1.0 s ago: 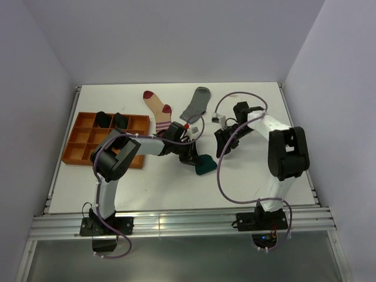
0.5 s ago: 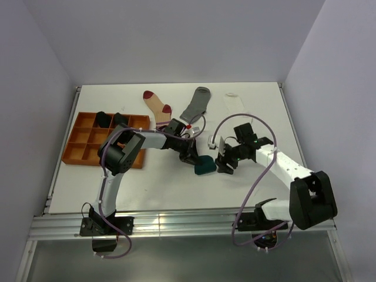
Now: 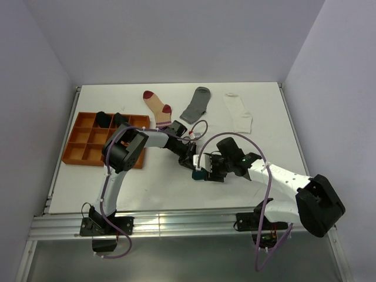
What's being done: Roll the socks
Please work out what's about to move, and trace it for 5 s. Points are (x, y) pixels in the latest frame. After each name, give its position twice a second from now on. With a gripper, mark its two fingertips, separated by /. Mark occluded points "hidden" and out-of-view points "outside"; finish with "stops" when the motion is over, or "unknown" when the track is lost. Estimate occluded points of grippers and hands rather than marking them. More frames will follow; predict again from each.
robot's left gripper: (200, 172)/(200, 172) (199, 173)/(199, 173) (196, 170)/(197, 169) (190, 160)/(194, 159) (184, 154)/(189, 154) (194, 162)/(201, 168) (199, 170)/(205, 180) (201, 168)/(205, 179) (205, 171)/(208, 177) (207, 171)/(209, 177) (210, 168)/(212, 173)
robot's right gripper: (208, 178)/(208, 165) (205, 178)/(205, 172) (204, 173)/(205, 170) (204, 171)/(205, 169) (207, 171)/(208, 170) (209, 174)/(211, 174) (210, 174)/(211, 174) (210, 174)/(211, 174) (212, 174)/(213, 174) (213, 173)/(215, 173) (213, 165)/(218, 164)

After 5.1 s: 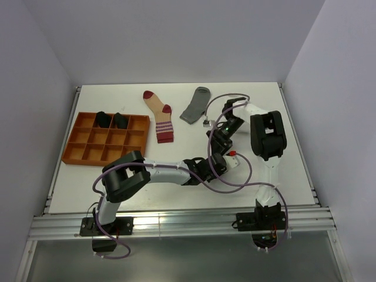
dark teal sock: hidden (217, 165) (180, 134) hidden hidden hidden hidden (143, 121) stops
robot's left gripper: (211, 168)/(214, 173) (210, 164)/(213, 168) (180, 139)/(184, 140) (128, 120)/(133, 119) (127, 121)/(131, 120) (133, 125)/(137, 124) (142, 126)/(146, 125) (143, 126)/(146, 125) (141, 126)/(148, 123) (137, 125)/(146, 122) (151, 109)/(160, 107)
robot's right gripper: (213, 159)/(218, 158) (228, 134)/(235, 134) (233, 125)/(240, 123) (233, 121)/(240, 120) (232, 122)/(239, 121) (232, 126)/(238, 125) (232, 128)/(238, 128) (232, 129)/(238, 128) (232, 129)/(238, 128) (231, 130)/(237, 128) (232, 128)/(240, 126)

